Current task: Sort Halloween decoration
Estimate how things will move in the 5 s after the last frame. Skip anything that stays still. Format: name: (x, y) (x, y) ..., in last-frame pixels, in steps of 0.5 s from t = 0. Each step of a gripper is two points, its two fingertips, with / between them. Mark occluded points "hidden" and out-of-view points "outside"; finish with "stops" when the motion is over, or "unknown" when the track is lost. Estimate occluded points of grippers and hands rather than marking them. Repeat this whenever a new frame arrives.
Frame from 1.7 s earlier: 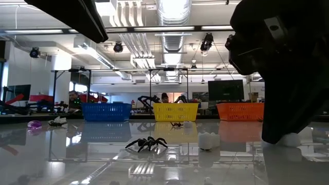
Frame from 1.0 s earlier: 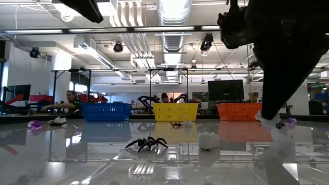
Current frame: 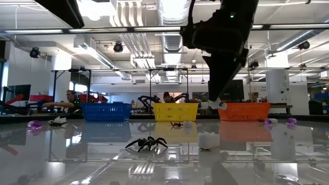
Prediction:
white toy skull: (217, 104) (202, 99) (187, 95) (187, 96) hidden hidden hidden hidden hidden hidden hidden
robot's left gripper: (82, 27)/(79, 28) (79, 28)/(77, 28) (79, 27)/(77, 27) (79, 26)/(77, 26) (79, 27)/(77, 27) (80, 39)/(78, 39) (107, 35)/(107, 34) (120, 18)/(121, 16) outside (121, 10)/(122, 7) (121, 13)/(121, 11)
robot's right gripper: (212, 98)/(212, 98) (197, 95)/(197, 95) (184, 92)/(184, 92) (185, 93)/(186, 93) (184, 92)/(187, 93) (195, 94)/(197, 95) (199, 83)/(200, 85) (214, 88)/(214, 89) (216, 87)/(215, 88) (205, 85)/(205, 85) (190, 77)/(191, 78)

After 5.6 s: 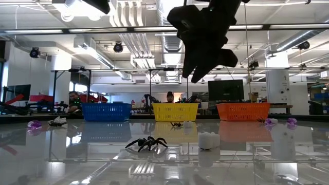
purple plastic gem: (268, 122) (268, 122) (268, 122) (268, 122) (268, 122) (268, 122) (256, 105) (243, 89) (242, 94) (241, 100) hidden
robot's left gripper: (108, 13)/(109, 13) (88, 15)/(88, 15) (90, 7)/(90, 6) (89, 8)/(90, 8) (90, 8)/(90, 8) (89, 9)/(90, 8) (88, 7)/(88, 7) (88, 0)/outside (86, 2)/(87, 1) (88, 5)/(89, 5) (88, 6)/(90, 5)
robot's right gripper: (185, 75)/(192, 80) (233, 90)/(242, 90) (258, 108)/(268, 104) (267, 125)/(275, 121) (266, 129)/(273, 126) (273, 129)/(273, 128) (254, 105)/(254, 105) (241, 89)/(242, 89) (241, 94)/(242, 94) (241, 99)/(243, 98) (224, 84)/(228, 84)

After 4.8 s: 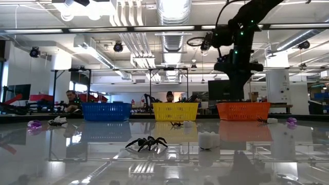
purple plastic gem: (34, 124) (34, 124) (34, 124) (34, 124) (34, 124) (34, 124) (34, 124) (39, 119) (51, 105) (63, 91) (94, 60)
robot's left gripper: (88, 6)/(89, 5) (87, 7)/(89, 6) (70, 35)/(72, 34) (52, 59)/(53, 58) (42, 82)/(45, 80) (34, 98)/(35, 95) (32, 111)/(31, 110) (34, 122)/(32, 122) (31, 128)/(31, 128) (44, 106)/(44, 106) (93, 63)/(93, 63)
robot's right gripper: (235, 93)/(239, 93) (216, 73)/(220, 73) (215, 71)/(219, 71) (215, 71)/(219, 71) (215, 71)/(218, 71) (214, 71)/(217, 72) (214, 72)/(217, 72) (214, 72)/(217, 72) (214, 72)/(217, 72) (214, 72)/(218, 72) (207, 65)/(211, 68)

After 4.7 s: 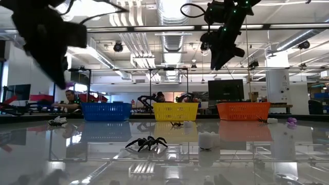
purple plastic gem: (67, 85) (108, 51) (127, 48) (136, 44) (140, 39) (142, 38) (142, 38) (142, 37) (142, 36) (142, 33) (142, 31)
robot's left gripper: (64, 87)/(64, 87) (109, 50)/(109, 50) (126, 53)/(126, 53) (136, 45)/(136, 45) (140, 41)/(140, 41) (141, 40)/(141, 40) (141, 41)/(141, 41) (141, 39)/(141, 39) stops
robot's right gripper: (212, 70)/(216, 71) (204, 59)/(207, 63) (190, 45)/(194, 50) (155, 21)/(158, 28) (144, 29)/(147, 36) (139, 33)/(142, 40) (141, 37)/(141, 37) (140, 36)/(140, 36) (140, 35)/(140, 35) (137, 35)/(137, 35) (136, 32)/(137, 32)

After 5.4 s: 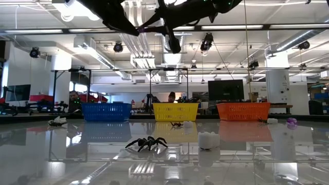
purple plastic gem: (140, 30) (142, 41) (158, 62) (191, 80) (222, 86) (238, 94) hidden hidden hidden hidden hidden
robot's left gripper: (138, 34)/(138, 34) (133, 35)/(133, 35) (130, 38)/(130, 38) (127, 40)/(127, 40) (123, 43)/(123, 43) (121, 46)/(121, 46) (120, 48)/(120, 48) (119, 49)/(119, 49) (103, 47)/(103, 47) (95, 44)/(94, 43) (94, 44)/(94, 44)
robot's right gripper: (138, 30)/(138, 30) (141, 39)/(141, 39) (156, 61)/(157, 61) (190, 77)/(190, 77) (224, 82)/(224, 82) (239, 92)/(239, 92) (242, 95)/(244, 94) (231, 89)/(233, 89) (226, 85)/(229, 86) (240, 88)/(247, 88) (261, 107)/(266, 106)

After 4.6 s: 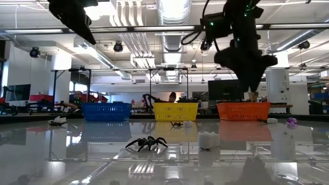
black toy spider: (262, 120) (262, 120) (262, 120) (262, 120) (262, 120) (258, 116) (234, 104) (188, 88) (152, 80) (137, 80) hidden
robot's left gripper: (94, 44)/(94, 44) (93, 45)/(93, 45) (91, 46)/(90, 46) (90, 46)/(90, 46) (91, 46)/(90, 46) (91, 46)/(90, 46) (91, 46)/(90, 46) (90, 45)/(90, 45) (86, 41)/(85, 41) (83, 40)/(83, 40) (83, 40)/(82, 40)
robot's right gripper: (246, 92)/(253, 92) (258, 109)/(264, 109) (252, 113)/(259, 112) (261, 119)/(268, 117) (262, 124)/(270, 123) (264, 124)/(265, 124) (239, 103)/(239, 103) (182, 81)/(182, 81) (148, 76)/(148, 76) (132, 80)/(132, 80) (127, 76)/(130, 78)

